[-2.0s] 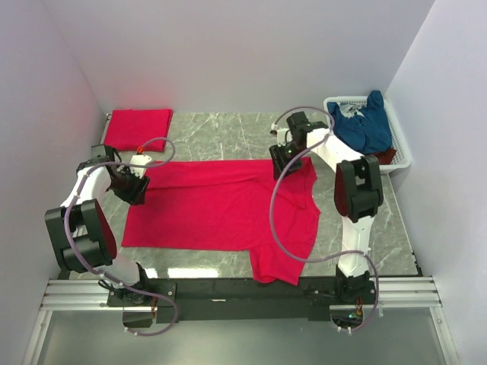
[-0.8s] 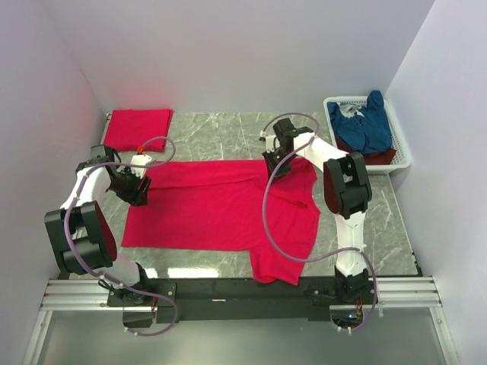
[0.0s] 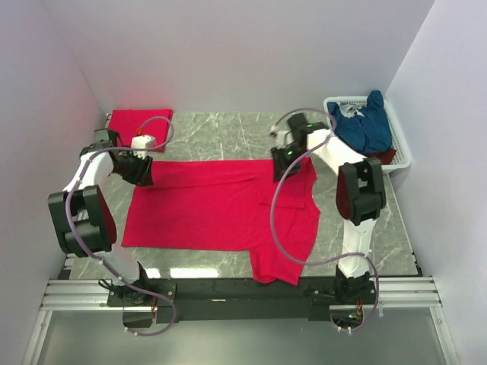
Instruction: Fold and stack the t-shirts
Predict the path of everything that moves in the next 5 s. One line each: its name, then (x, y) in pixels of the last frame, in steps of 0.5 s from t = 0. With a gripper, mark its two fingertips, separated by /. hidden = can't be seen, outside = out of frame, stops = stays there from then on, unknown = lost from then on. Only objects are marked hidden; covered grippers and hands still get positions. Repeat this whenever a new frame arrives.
robot's left gripper: (146, 180)/(153, 183) (154, 179)/(161, 180) (157, 172)/(165, 171) (164, 176)/(173, 177) (245, 185)/(252, 190) (259, 192)/(267, 194) (261, 192)/(270, 194) (264, 194)/(272, 196) (263, 193)/(271, 195) (263, 193)/(269, 194) (266, 194)/(266, 194)
robot's right gripper: (274, 182)/(279, 181) (289, 172)/(296, 171) (291, 150)/(298, 149) (299, 162)/(305, 162) (300, 184)/(306, 185) (299, 194)/(305, 196) (301, 197)/(308, 199) (301, 197)/(304, 199) (302, 198)/(302, 198) (301, 198)/(301, 198) (298, 196)/(298, 196)

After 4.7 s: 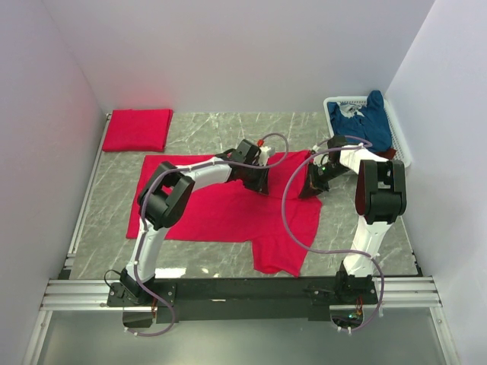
robot's left gripper: (265, 193)/(268, 194) (262, 190)/(262, 190) (262, 194)/(262, 194) (261, 198)/(261, 198) (258, 203)/(259, 203) (187, 166)/(196, 169) (141, 178)/(151, 176) (142, 182)/(150, 179) (146, 183)/(151, 181) (147, 181)/(147, 181) (140, 180)/(140, 180)
robot's right gripper: (300, 198)/(300, 198) (298, 193)/(298, 193) (300, 201)/(300, 201) (301, 205)/(301, 205) (302, 210)/(302, 210) (302, 185)/(305, 186) (262, 180)/(264, 180) (276, 186)/(279, 186) (289, 188)/(292, 188) stops

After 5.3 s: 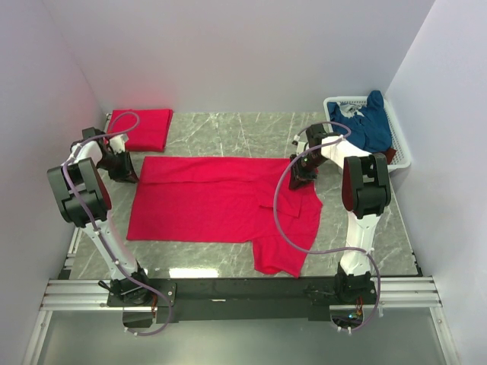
red t-shirt: (232, 205) (232, 205) (233, 205) (236, 193) stops
robot's left gripper: (135, 181)/(138, 180) (146, 166)/(152, 165) (154, 174)/(160, 173) (156, 164)/(162, 163) (135, 155)/(148, 158) (144, 204)/(154, 211) (141, 209)/(151, 219) (141, 214)/(148, 223) (141, 214)/(148, 224) (140, 219)/(146, 229) (139, 222)/(142, 226)
robot's right gripper: (290, 189)/(294, 189) (294, 178)/(297, 178) (303, 174)/(305, 173) (302, 157)/(304, 156) (303, 161)/(313, 152) (304, 232)/(310, 223) (302, 233)/(306, 226) (302, 232)/(306, 226) (302, 235)/(306, 229) (305, 234)/(305, 234) (305, 234)/(305, 234)

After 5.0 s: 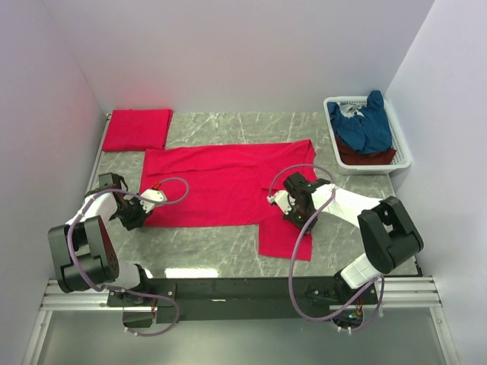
robot's left gripper: (139, 222)/(141, 225) (137, 229)/(137, 230) (136, 227)/(137, 228) (137, 221)/(137, 221) (136, 236)/(140, 246) (134, 245)/(136, 253) (134, 244)/(136, 250) (135, 238)/(135, 238) (138, 244)/(139, 250) (141, 245)/(142, 253) (140, 242)/(140, 242)
robot's right gripper: (304, 234)/(304, 234) (307, 231)/(307, 231) (309, 229)/(309, 229) (308, 209)/(308, 209) (312, 224)/(312, 224) stops

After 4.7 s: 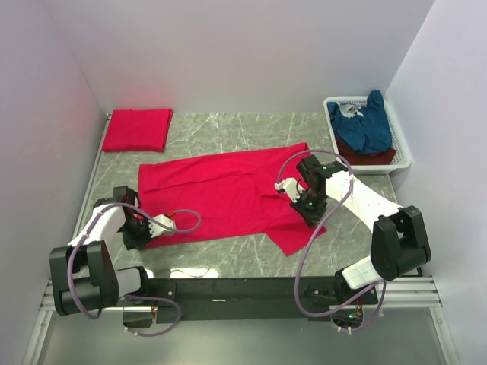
red t-shirt: (233, 198) (233, 193) (233, 188) (234, 182) stops
robot's left gripper: (141, 246)/(141, 248) (139, 230)/(139, 230) (138, 210)/(138, 210) (140, 191)/(140, 191) (143, 186)/(143, 186) (141, 184)/(142, 185) (131, 186)/(140, 192) (136, 198)/(147, 200) (138, 201)/(150, 202) (139, 203)/(149, 203) (139, 210)/(139, 210)
robot's right gripper: (310, 227)/(310, 227) (312, 218)/(312, 218) (310, 189)/(310, 189) (305, 173)/(305, 173) (307, 172)/(307, 172) (304, 172)/(305, 171) (322, 174)/(328, 173) (315, 193)/(320, 194) (314, 194)/(321, 194) (316, 199)/(319, 199) (319, 199)/(319, 199)

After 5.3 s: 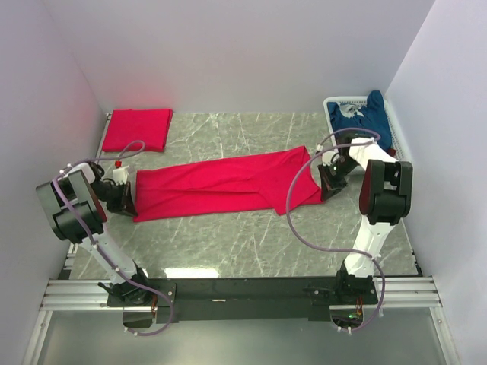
robot's left gripper: (137, 215)/(137, 215) (123, 193)/(140, 199) (185, 132)/(200, 153) (271, 202)/(273, 227) (285, 206)/(285, 231) (284, 209)/(284, 231) (282, 220)/(281, 230) (282, 224)/(282, 224) (280, 218)/(280, 224) (282, 220)/(282, 221) (279, 212)/(279, 212)
robot's right gripper: (323, 201)/(323, 201) (322, 199)/(328, 198) (317, 191)/(323, 191) (315, 192)/(321, 193) (314, 199)/(319, 201) (315, 202)/(319, 203) (317, 202)/(317, 202) (316, 202)/(316, 202) (316, 202)/(316, 202) (316, 202)/(316, 202) (314, 196)/(314, 196)

